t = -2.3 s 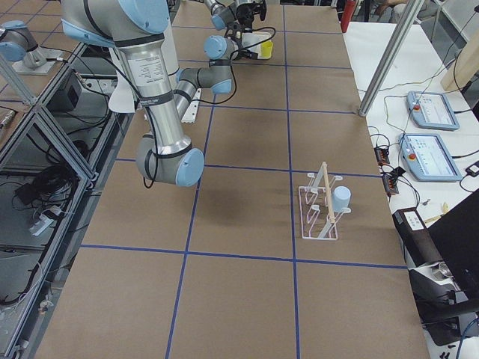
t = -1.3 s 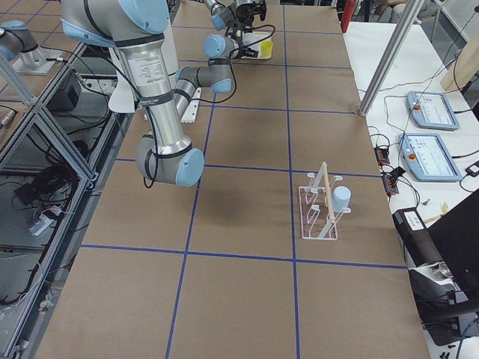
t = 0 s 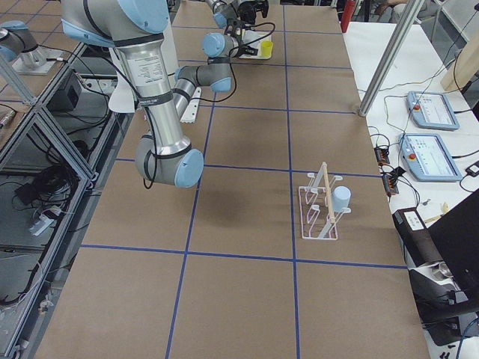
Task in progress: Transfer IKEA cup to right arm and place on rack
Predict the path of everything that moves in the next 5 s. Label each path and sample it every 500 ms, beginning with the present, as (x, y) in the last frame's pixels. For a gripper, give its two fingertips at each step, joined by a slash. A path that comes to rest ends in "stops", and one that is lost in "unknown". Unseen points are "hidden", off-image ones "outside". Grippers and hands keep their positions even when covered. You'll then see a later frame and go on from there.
grey cup: (249, 40) (266, 63) (283, 85) (304, 109) (327, 133) (340, 150) (342, 160) (345, 170) (344, 171) stops
robot's left gripper: (252, 47)/(254, 36) (262, 41)/(260, 35) stops
robot's right gripper: (243, 48)/(256, 52) (257, 61)/(270, 65) (278, 87)/(292, 90) (301, 114)/(318, 111) (324, 137)/(341, 128) (338, 161)/(354, 151) (341, 174)/(357, 165) (340, 175)/(355, 166) (337, 177)/(352, 168) stops

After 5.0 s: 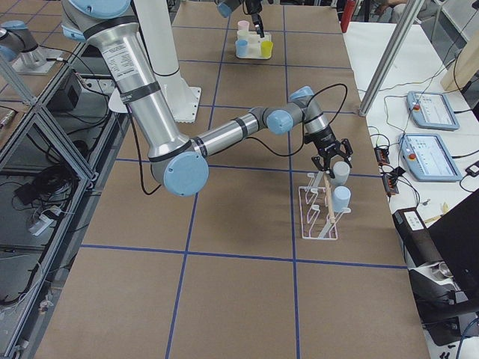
robot's left gripper: (263, 38)/(260, 35) (263, 38)/(260, 35) (263, 37)/(259, 34) (268, 29)/(261, 30) (270, 27)/(263, 30) (270, 30)/(264, 34) (272, 33)/(267, 39) (273, 36)/(269, 42) (271, 41)/(268, 45) (269, 44)/(268, 46) (269, 45)/(269, 45)
robot's right gripper: (334, 178)/(349, 169) (334, 176)/(350, 167) (335, 159)/(352, 148) (315, 134)/(337, 125) (291, 105)/(309, 106) (272, 87)/(285, 94) stops

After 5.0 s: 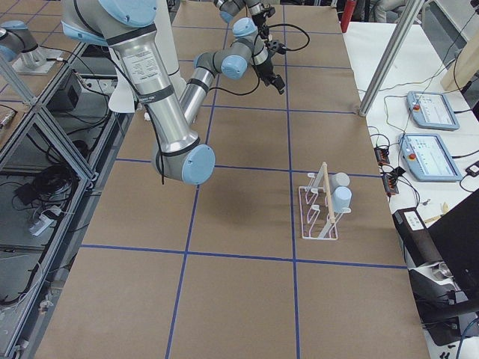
yellow cup: hidden hidden hidden (263, 30) (256, 34) (250, 39) (243, 43) (243, 44) stops
robot's left gripper: (269, 45)/(269, 45) (271, 39)/(271, 39) (270, 31)/(269, 31) (264, 29)/(264, 29) (250, 38)/(250, 38) (246, 42)/(246, 42) (246, 43)/(246, 43) (246, 46)/(246, 46) (244, 48)/(244, 48) (243, 48)/(243, 48) (244, 48)/(243, 44)
robot's right gripper: (269, 86)/(282, 93) (267, 86)/(280, 93) (260, 79)/(273, 86) (248, 69)/(261, 76) (240, 63)/(255, 70) (235, 58)/(250, 63) (233, 54)/(248, 59) (232, 52)/(247, 57) stops

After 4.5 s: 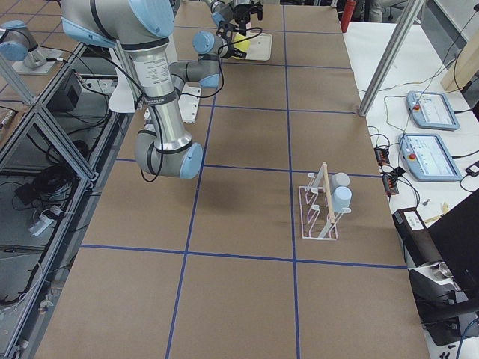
yellow cup: (241, 45) (242, 47) (244, 49) (247, 53) (264, 72) (282, 94) (299, 116) (308, 144) (316, 170) (316, 178) (315, 182)
robot's left gripper: (243, 48)/(243, 48) (244, 48)/(243, 43) (249, 45)/(247, 37) (255, 42)/(251, 37) (256, 40)/(252, 36) stops
robot's right gripper: (233, 51)/(244, 55) (233, 51)/(245, 55) (234, 52)/(245, 56) (239, 57)/(251, 61) (255, 75)/(268, 79) (273, 99)/(288, 99) (293, 126)/(310, 121) (305, 152)/(322, 144) (312, 177)/(328, 168) (310, 185)/(325, 176) (309, 188)/(325, 180)

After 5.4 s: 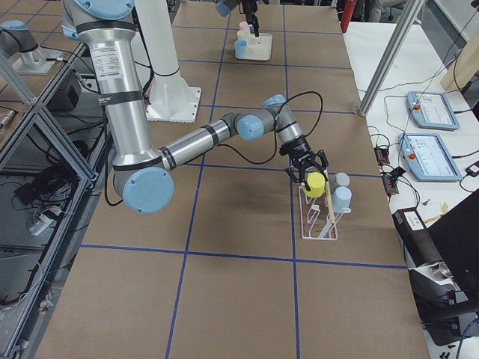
yellow cup: (314, 185) (315, 186) (315, 187) (315, 188) (313, 190) (312, 193) stops
robot's left gripper: (258, 38)/(253, 34) (258, 38)/(253, 34) (258, 38)/(253, 34) (258, 38)/(253, 34) (258, 38)/(253, 34) (258, 37)/(253, 34) (262, 28)/(256, 28) (266, 24)/(259, 27) (265, 21)/(258, 27) (258, 13)/(250, 20) (253, 14)/(246, 21)
robot's right gripper: (310, 191)/(326, 182) (311, 193)/(326, 184) (311, 193)/(326, 185) (311, 193)/(326, 185) (308, 191)/(329, 179) (309, 183)/(330, 170) (298, 163)/(320, 153) (277, 138)/(296, 137) (262, 120)/(277, 125) stops

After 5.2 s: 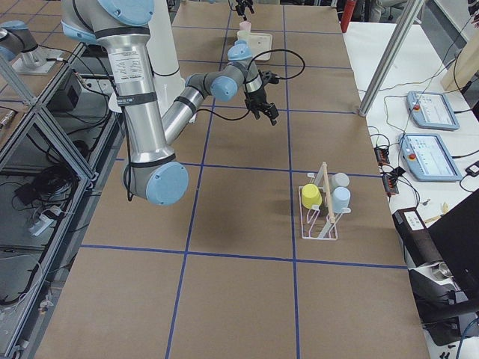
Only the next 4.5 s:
pink cup: (245, 29) (245, 29) (245, 29) (245, 28) (245, 26) (251, 19) (256, 13) (258, 6) (254, 15) (251, 22)
robot's left gripper: (254, 16)/(247, 22) (256, 20)/(249, 26) (252, 26)/(249, 28) (249, 27)/(248, 28) (248, 25)/(248, 25) (256, 16)/(256, 16) (263, 8)/(262, 8) (263, 5)/(263, 5) (257, 16)/(257, 16) (252, 32)/(252, 32)
robot's right gripper: (259, 119)/(274, 124) (259, 119)/(274, 124) (259, 119)/(274, 124) (259, 119)/(274, 124) (260, 118)/(275, 123) (261, 112)/(276, 117) (257, 100)/(272, 105) (248, 85)/(263, 91) (239, 79)/(255, 85) (235, 72)/(251, 78)

